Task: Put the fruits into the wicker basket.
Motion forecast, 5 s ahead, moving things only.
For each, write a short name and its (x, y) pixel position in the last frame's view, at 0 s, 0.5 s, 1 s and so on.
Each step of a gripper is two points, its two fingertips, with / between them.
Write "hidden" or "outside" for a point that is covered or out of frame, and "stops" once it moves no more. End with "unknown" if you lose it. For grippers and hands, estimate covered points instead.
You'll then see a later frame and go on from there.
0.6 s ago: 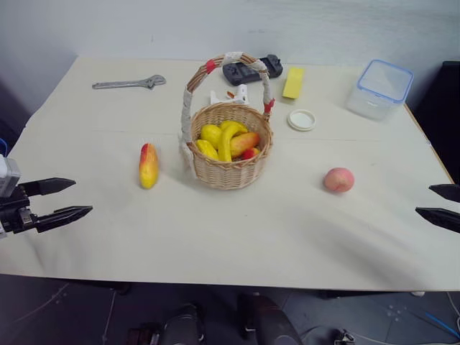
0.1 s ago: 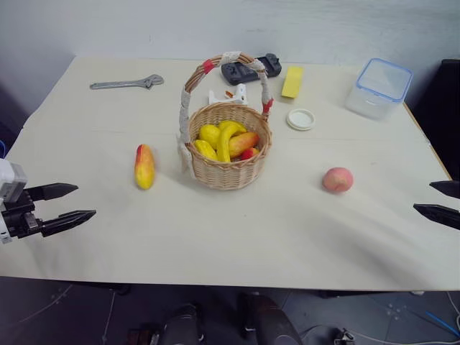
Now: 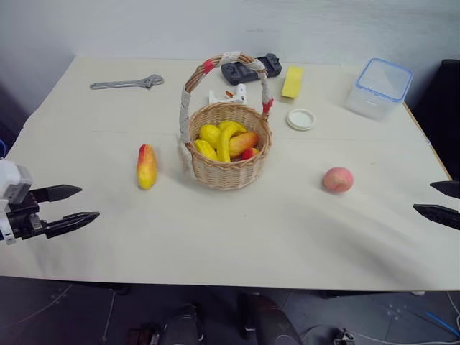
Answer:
red and yellow mango: (147, 167) (147, 164) (148, 162) (148, 171) (186, 163) (244, 136) (245, 148) (241, 147) (238, 146) (234, 146) (239, 144)
pink peach: (339, 180) (339, 180) (339, 180) (340, 180) (343, 181) (346, 182) (343, 181) (339, 180) (328, 173) (311, 162) (225, 132)
left gripper: (82, 189)/(100, 213) (113, 177)/(125, 193) (144, 166)/(151, 173) (154, 170)/(161, 177) (188, 162)/(197, 174) (236, 129)/(251, 142) (231, 136)/(244, 163) (237, 145)/(240, 182) (220, 137)/(226, 172) (186, 126)/(198, 156) (176, 124)/(190, 155)
right gripper: (429, 184)/(413, 206) (391, 171)/(377, 203) (354, 158)/(341, 199) (339, 149)/(325, 194) (338, 147)/(322, 189) (352, 156)/(330, 191) (396, 178)/(369, 200) (382, 173)/(356, 188) (341, 159)/(319, 173) (317, 152)/(298, 165) (229, 113)/(209, 132)

